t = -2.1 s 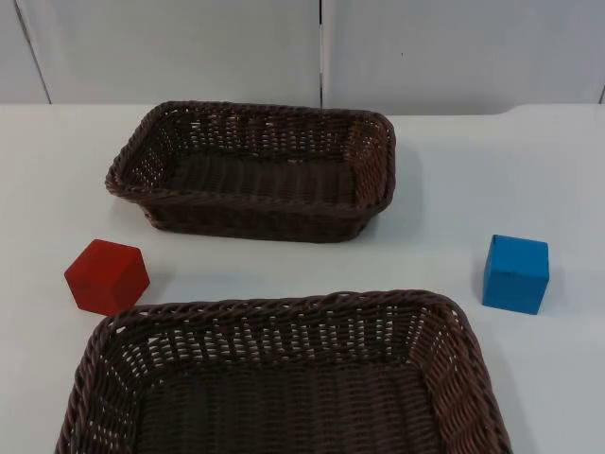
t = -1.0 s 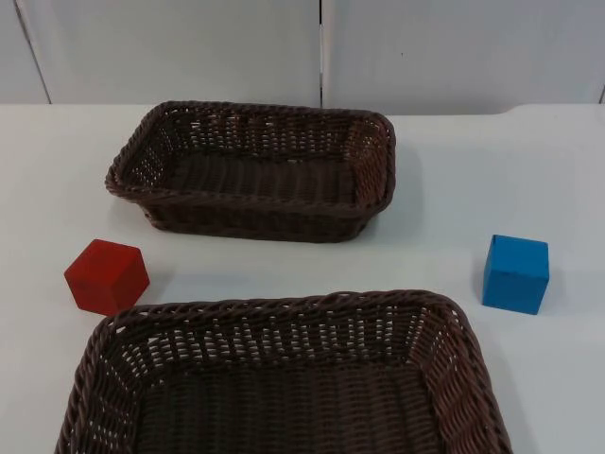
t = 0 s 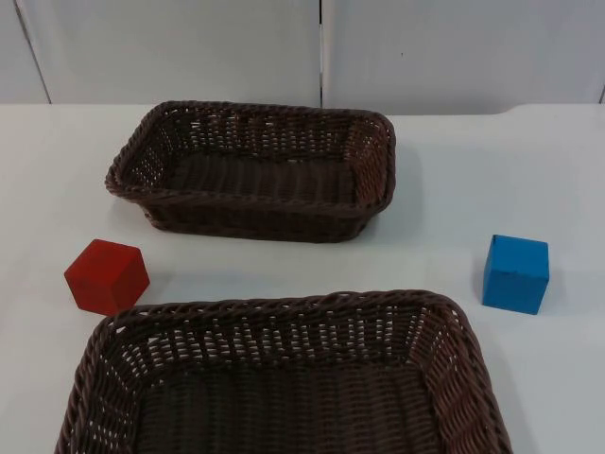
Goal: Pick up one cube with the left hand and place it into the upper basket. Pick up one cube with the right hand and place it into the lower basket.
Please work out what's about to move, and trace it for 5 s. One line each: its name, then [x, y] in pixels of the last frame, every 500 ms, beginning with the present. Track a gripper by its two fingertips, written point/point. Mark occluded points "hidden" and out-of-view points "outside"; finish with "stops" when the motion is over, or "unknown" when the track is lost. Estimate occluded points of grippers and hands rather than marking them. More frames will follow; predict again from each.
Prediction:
red cube: [107, 277] [107, 277] [107, 277] [107, 277] [107, 277] [107, 277] [107, 277] [107, 277] [107, 277] [102, 274] [88, 207]
robot's left gripper: outside outside outside/[9, 27] [43, 90]/[133, 97] [59, 156]/[143, 166] [62, 190]/[142, 203] [68, 226]/[145, 240] [75, 258]/[149, 273] [77, 276]/[150, 290] [93, 279]/[133, 286] [84, 216]/[126, 224]

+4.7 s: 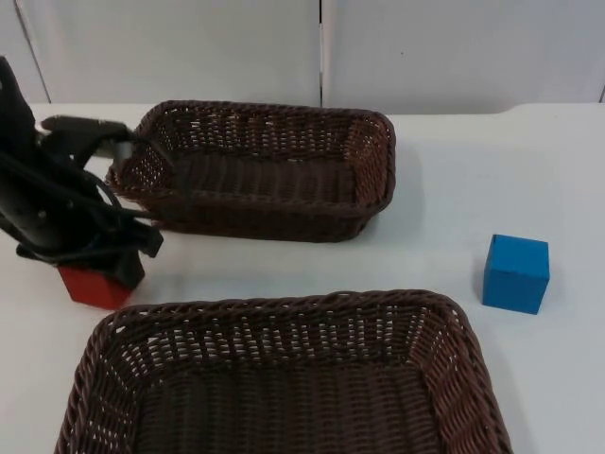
red cube: [99, 272] [81, 164] [70, 118] [72, 115] [73, 103] [94, 83] [161, 88] [212, 105] [229, 127] [230, 157] [236, 165]
robot's left gripper: [92, 275]/[132, 283] [74, 167]/[118, 174] [60, 112]/[107, 120] [60, 109]/[107, 117] [61, 108]/[108, 115] [74, 50]/[121, 55] [165, 82]/[205, 88] [208, 91]/[244, 94] [222, 125]/[256, 128] [224, 159]/[257, 162] [222, 163]/[267, 165]

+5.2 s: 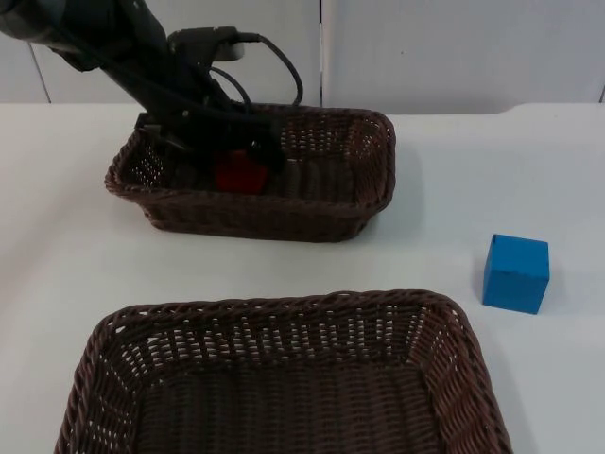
robot's left gripper: [218, 163]/[273, 166] [215, 90]/[275, 91] [209, 32]/[273, 31] outside outside outside outside outside outside outside outside

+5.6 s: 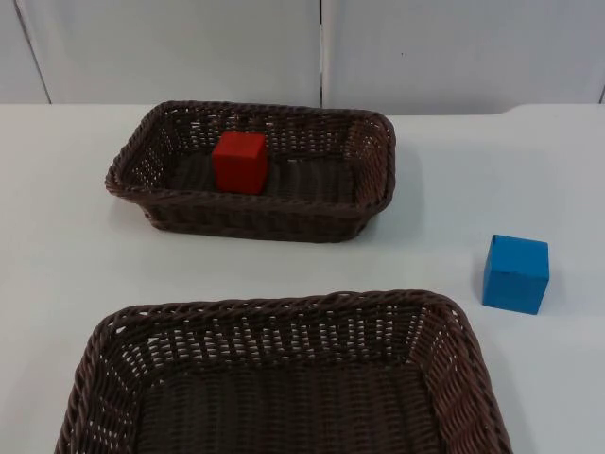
robot's right gripper: outside outside outside outside outside outside [566, 243]/outside [521, 164]/outside [425, 195]/[496, 170] [464, 236]/[520, 189] [488, 264]/[537, 221]

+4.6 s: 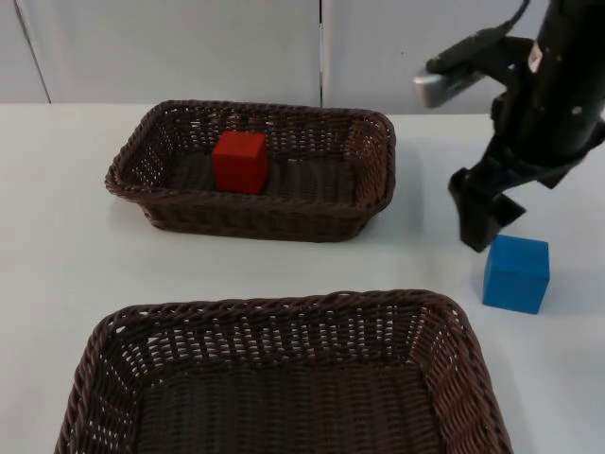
blue cube: [516, 273] [516, 273] [525, 276] [549, 232] [582, 124] [600, 64] [585, 59] [516, 81] [429, 113] [332, 153] [317, 193]
robot's right gripper: [481, 236]/[537, 189] [484, 277]/[531, 233] [481, 299]/[518, 263] [509, 270]/[533, 243] [546, 127]/[583, 103] [571, 58]/outside [553, 59]/[599, 43] [492, 74]/[535, 55] [372, 126]/[413, 95] [271, 156]/[316, 118] [253, 196]/[298, 158]

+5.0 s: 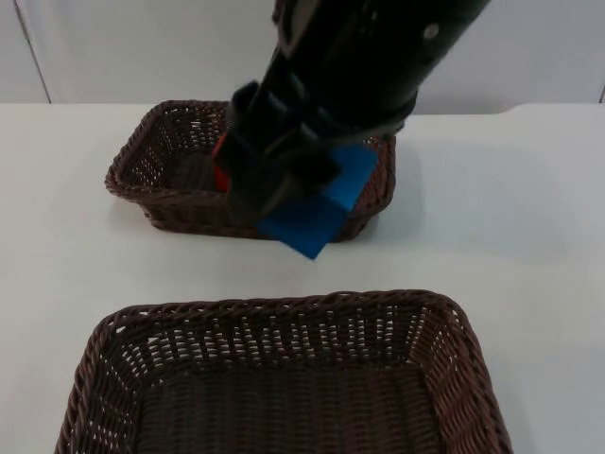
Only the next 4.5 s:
blue cube: [317, 193] [279, 236] [269, 267] [268, 306] [251, 364] [255, 384] [259, 404] [261, 416] stops
robot's right gripper: [253, 196]/[298, 158] [220, 242]/[265, 206] [213, 271]/[254, 234] [214, 306]/[253, 268] [194, 376]/[230, 329] [217, 447]/[249, 397] [215, 452]/[252, 393] [165, 342]/[217, 279] [140, 148]/[212, 90] [240, 165]/[306, 98]

